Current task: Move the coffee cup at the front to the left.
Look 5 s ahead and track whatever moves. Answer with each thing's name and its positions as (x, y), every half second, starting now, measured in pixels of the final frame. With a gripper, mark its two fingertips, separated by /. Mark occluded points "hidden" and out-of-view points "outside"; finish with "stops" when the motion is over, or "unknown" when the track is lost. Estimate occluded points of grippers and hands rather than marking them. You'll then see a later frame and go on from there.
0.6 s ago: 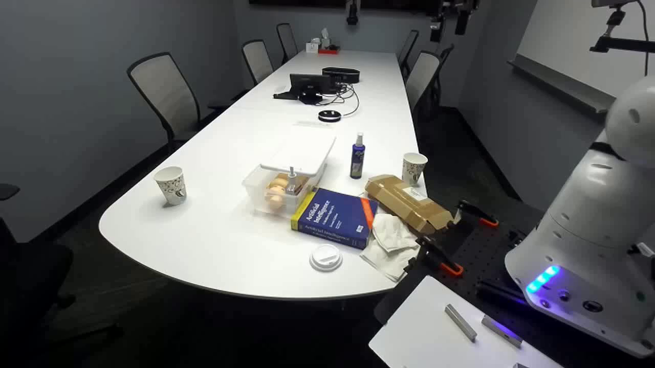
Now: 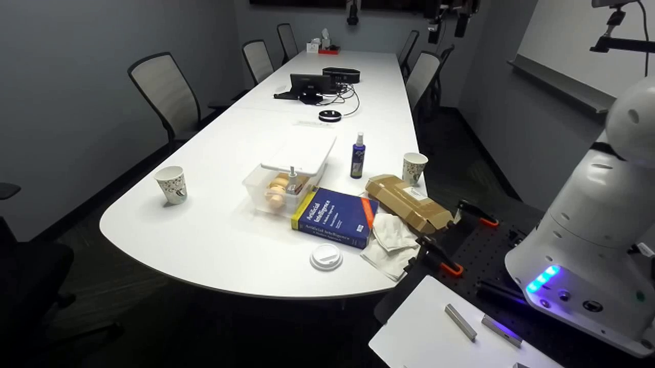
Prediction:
patterned paper coffee cup: (413, 169) (413, 169) (413, 169) (413, 169) (413, 169) (413, 169) (413, 169) (413, 169) (412, 168) (412, 155) (413, 137)
gripper: (455, 37)/(432, 43) (438, 69)/(413, 71) (418, 110)/(396, 110) (420, 135)/(399, 135) (418, 144)/(398, 143) (413, 154)/(393, 153) (413, 162)/(393, 162) (408, 167)/(396, 166) (404, 163)/(403, 163) (402, 153)/(401, 153) (409, 128)/(407, 128)

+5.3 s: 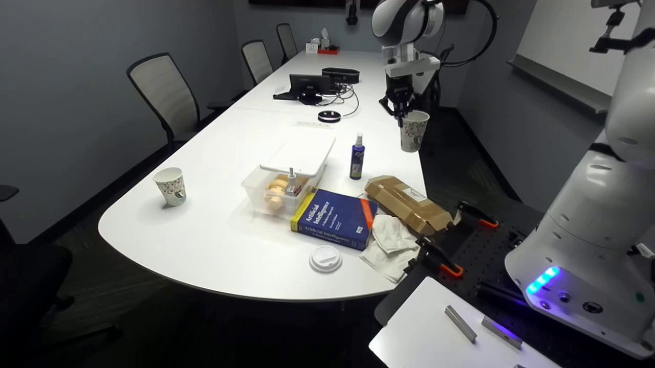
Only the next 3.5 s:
patterned paper coffee cup: (413, 131) (382, 155) (350, 178) (325, 202) (313, 222) (303, 232) stops
gripper: (401, 126)/(400, 127) (373, 147)/(371, 148) (340, 176)/(339, 176) (311, 202)/(311, 202) (306, 226)/(305, 227) (295, 233)/(295, 234) (296, 230)/(294, 234) (299, 221)/(291, 238)

